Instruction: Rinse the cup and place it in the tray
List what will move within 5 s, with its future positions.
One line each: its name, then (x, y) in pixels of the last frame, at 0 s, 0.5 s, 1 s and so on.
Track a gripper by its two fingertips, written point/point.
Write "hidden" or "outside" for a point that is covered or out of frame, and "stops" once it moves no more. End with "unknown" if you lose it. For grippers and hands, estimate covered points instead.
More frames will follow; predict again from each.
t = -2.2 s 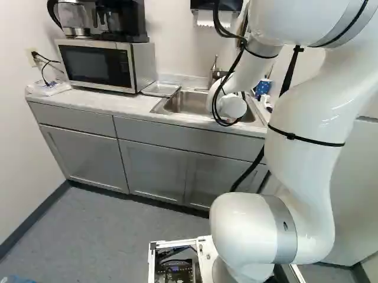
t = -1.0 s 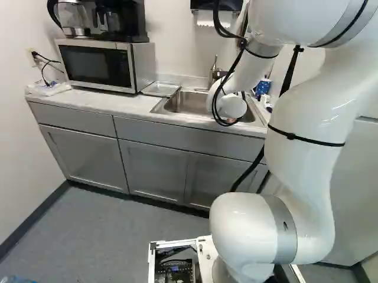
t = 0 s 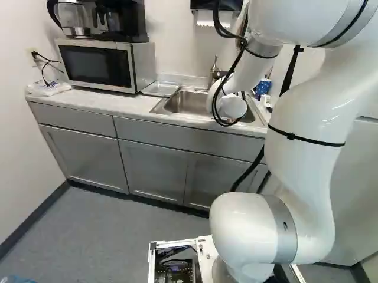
robot gripper: (210, 94)/(226, 96) (210, 94)/(226, 96) (207, 94)/(223, 96) (201, 93)/(216, 94) (194, 91)/(209, 92) (187, 88)/(203, 89) (182, 83)/(197, 84) (177, 78)/(192, 79) (173, 74)/(188, 74) (173, 76)/(188, 73) (174, 73)/(186, 76)

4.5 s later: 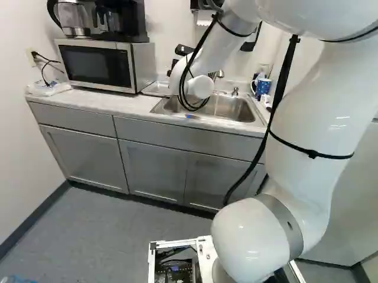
robot gripper: (173, 76)/(188, 73) (174, 73)/(186, 76) (175, 70)/(185, 79) (176, 68)/(184, 81) (178, 67)/(182, 81) (180, 67)/(180, 81) stops

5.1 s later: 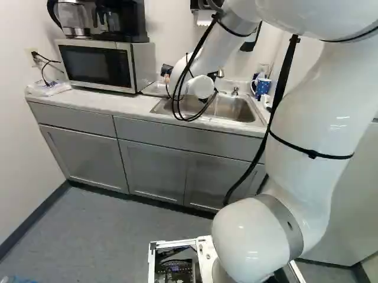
robot gripper: (182, 68)/(178, 81) (181, 67)/(179, 81) (179, 68)/(182, 81) (177, 68)/(184, 80) (175, 69)/(185, 79) (174, 70)/(186, 78) (173, 72)/(187, 76) (172, 73)/(187, 75) (170, 74)/(185, 75) (166, 74)/(182, 75) (162, 75)/(177, 76)

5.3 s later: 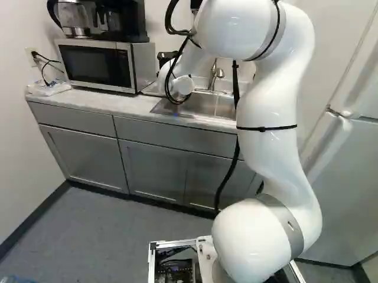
robot gripper: (160, 75)/(174, 77) (160, 80)/(173, 81) (159, 83)/(173, 84) (158, 82)/(174, 84) (157, 82)/(176, 83) (155, 77)/(177, 78) (155, 72)/(178, 73) (155, 66)/(178, 67) (157, 61)/(180, 62) (161, 56)/(184, 57) (165, 51)/(188, 52)

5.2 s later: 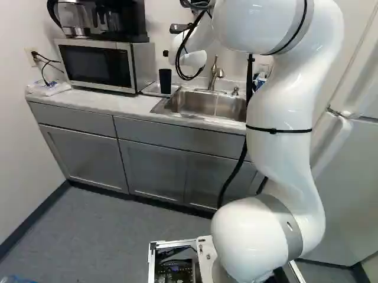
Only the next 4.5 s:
robot gripper: (167, 49)/(190, 50) (174, 44)/(197, 45) (182, 40)/(206, 41) (190, 40)/(213, 41) (196, 41)/(218, 43) (198, 45)/(219, 46) (199, 49)/(219, 50) (200, 52)/(219, 53) (200, 55)/(220, 57) (200, 55)/(220, 57)

